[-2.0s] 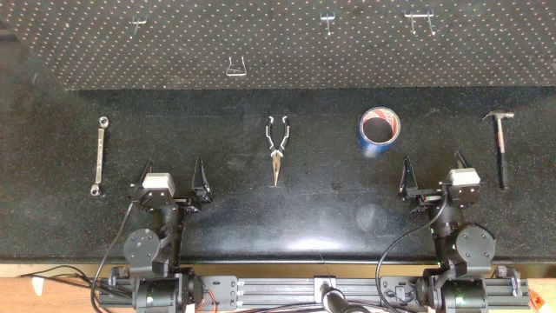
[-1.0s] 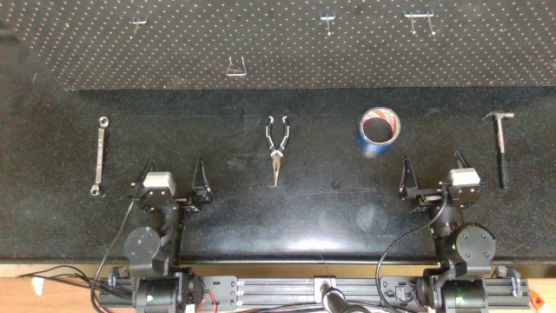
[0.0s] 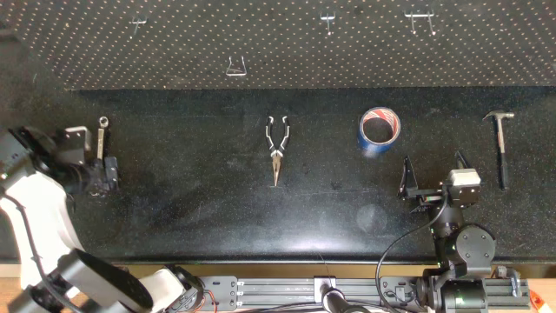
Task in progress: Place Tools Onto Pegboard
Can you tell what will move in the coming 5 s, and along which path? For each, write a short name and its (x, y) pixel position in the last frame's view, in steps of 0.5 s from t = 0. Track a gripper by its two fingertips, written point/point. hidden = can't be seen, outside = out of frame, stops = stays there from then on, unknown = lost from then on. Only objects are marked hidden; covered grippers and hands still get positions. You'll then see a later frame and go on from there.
silver box-end wrench: (100, 156) (100, 156) (100, 156) (104, 152) (127, 136) (135, 113) (138, 90) (138, 77) (137, 63) (151, 54) (152, 53)
robot's left gripper: (78, 181)/(121, 174) (74, 157)/(112, 151) (85, 151)/(121, 146) (103, 149)/(105, 148) (124, 109)/(126, 109) (126, 141)/(128, 141) (160, 84)/(162, 84) (148, 75)/(150, 75) (135, 69)/(137, 68) (142, 70)/(150, 69) (129, 117)/(175, 112)

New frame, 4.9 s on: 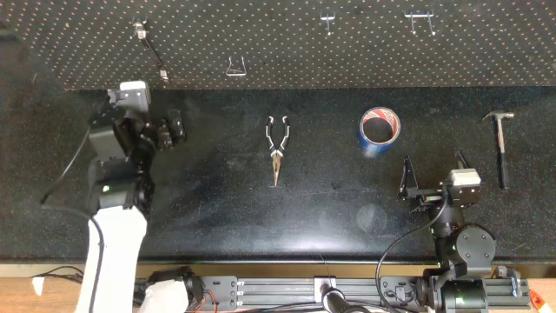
black and white pliers: (277, 148) (277, 148) (277, 148) (277, 148) (277, 148) (277, 148) (276, 148) (273, 154) (247, 117) (214, 69) (208, 49)
robot's left gripper: (131, 107)/(176, 102) (195, 116)/(237, 120) (260, 125)/(301, 124) (260, 135)/(299, 135) (253, 128)/(292, 126) (255, 131)/(294, 131) (267, 133)/(288, 133) (268, 132)/(290, 132) (202, 113)/(227, 108) (191, 37)/(219, 34) (197, 33)/(225, 32)

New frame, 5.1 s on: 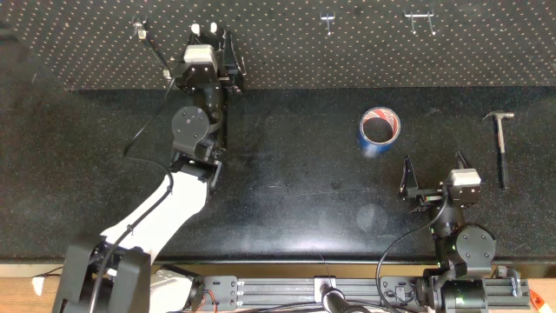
black and white pliers: (210, 49) (227, 61) (234, 66) stops
blue tape roll: (379, 130) (379, 130) (379, 130) (379, 130) (379, 130) (379, 130) (379, 129) (379, 129) (379, 128) (372, 100) (347, 37)
robot's left gripper: (200, 34)/(228, 33) (217, 52)/(242, 52) (197, 59)/(242, 59) (153, 114)/(200, 111) (156, 156)/(201, 154) (158, 160)/(203, 159) stops
robot's right gripper: (408, 153)/(454, 150) (408, 153)/(454, 150) (408, 153)/(454, 150) (408, 153)/(454, 150) (408, 153)/(454, 150) (408, 153)/(454, 150) (404, 153)/(447, 153) (354, 128)/(391, 126) (356, 127)/(363, 126) (357, 84)/(359, 84) (323, 47)/(324, 46)

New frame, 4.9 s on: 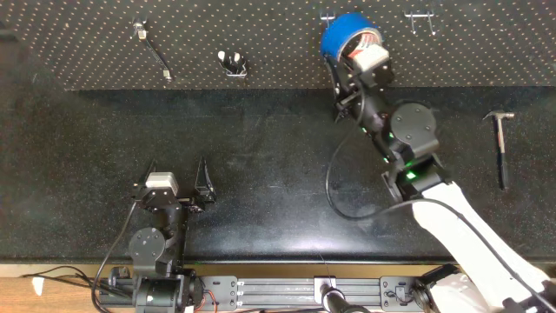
blue tape roll: (351, 39) (330, 30) (328, 34) stops
claw hammer with black grip: (501, 147) (501, 147) (501, 147) (501, 147) hidden (501, 147) (501, 147) (486, 128) (460, 95) (433, 63) (421, 47)
robot's right gripper: (327, 47)/(328, 46) (308, 35)/(310, 34) (298, 48)/(339, 28) (340, 95)/(384, 83) (455, 149)/(502, 163) (484, 176)/(529, 183) (485, 172)/(526, 173) (497, 165)/(499, 165) (489, 86)/(492, 86) (428, 80)/(430, 79) (410, 95)/(455, 85)

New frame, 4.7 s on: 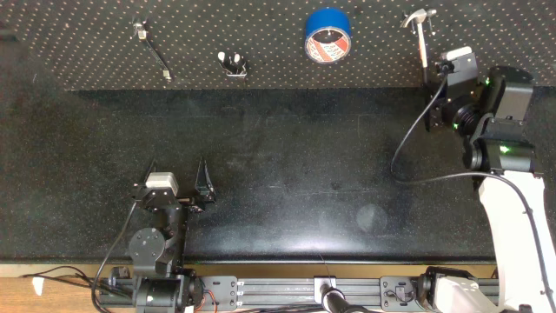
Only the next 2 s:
claw hammer with black grip: (423, 50) (420, 45) (417, 40) stops
robot's right gripper: (425, 81)/(427, 80) (410, 125)/(457, 115) (394, 157)/(437, 151) stops

